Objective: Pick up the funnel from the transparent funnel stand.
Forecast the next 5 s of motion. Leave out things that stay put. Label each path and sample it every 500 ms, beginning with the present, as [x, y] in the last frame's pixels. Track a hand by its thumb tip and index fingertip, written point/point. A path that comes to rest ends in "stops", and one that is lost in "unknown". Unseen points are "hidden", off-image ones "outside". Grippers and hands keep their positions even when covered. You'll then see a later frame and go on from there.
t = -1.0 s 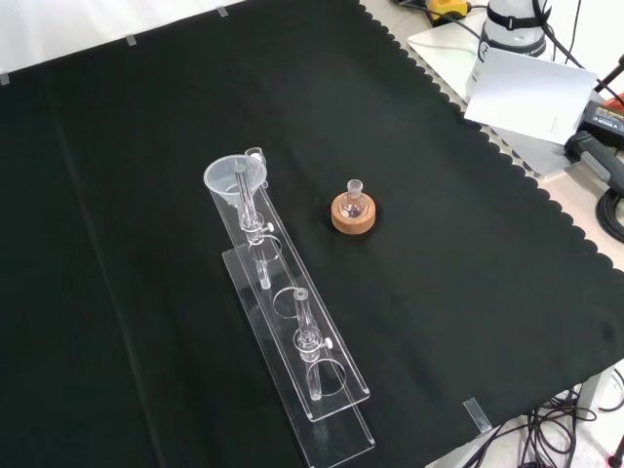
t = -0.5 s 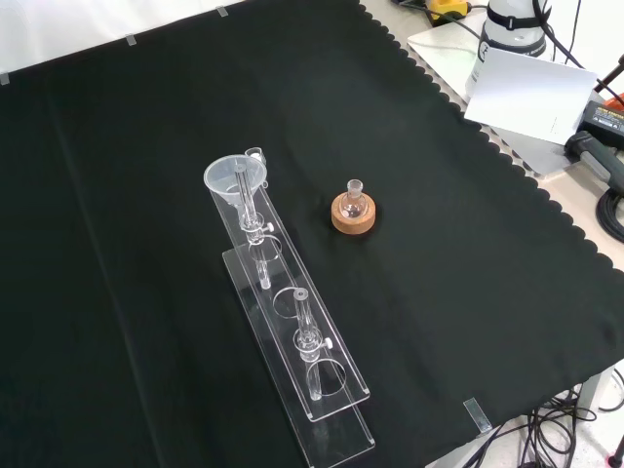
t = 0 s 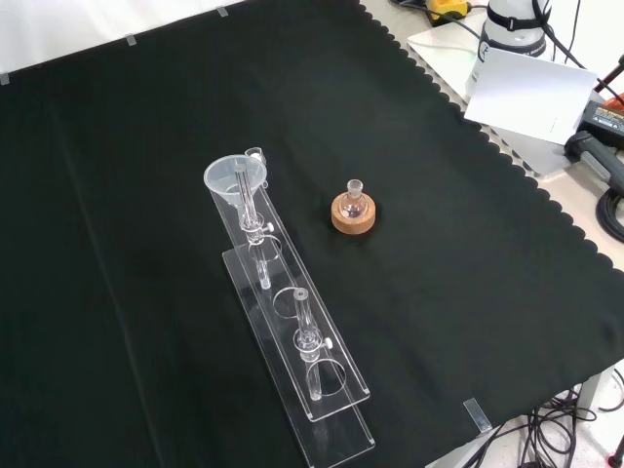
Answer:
white five-fingered robot hand: outside outside [325, 22]/[214, 0] [314, 47]/[203, 16] [303, 99]/[184, 78] [308, 165]/[192, 160] [308, 172]/[197, 171] [291, 184]/[181, 189] [285, 186]/[183, 196] [280, 177]/[188, 191] [277, 172]/[190, 183]

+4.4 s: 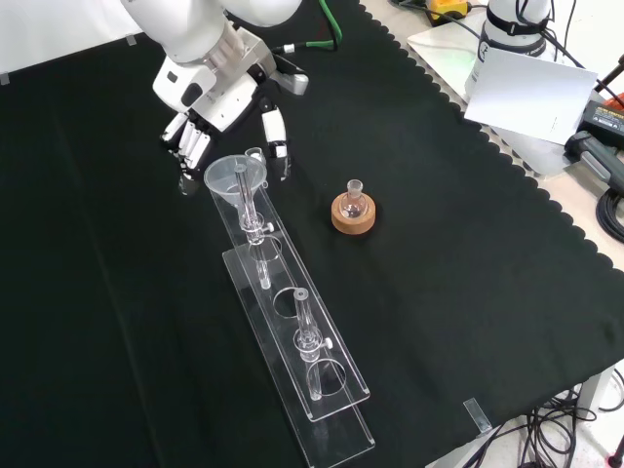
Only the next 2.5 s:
translucent plastic funnel: [236, 184] [235, 176] [234, 167] [236, 151] [242, 124] [245, 107]
white five-fingered robot hand: [281, 178]/[188, 193] [278, 173]/[189, 184] [275, 167]/[190, 176] [276, 154]/[193, 159] [283, 130]/[197, 130] [287, 116]/[200, 112]

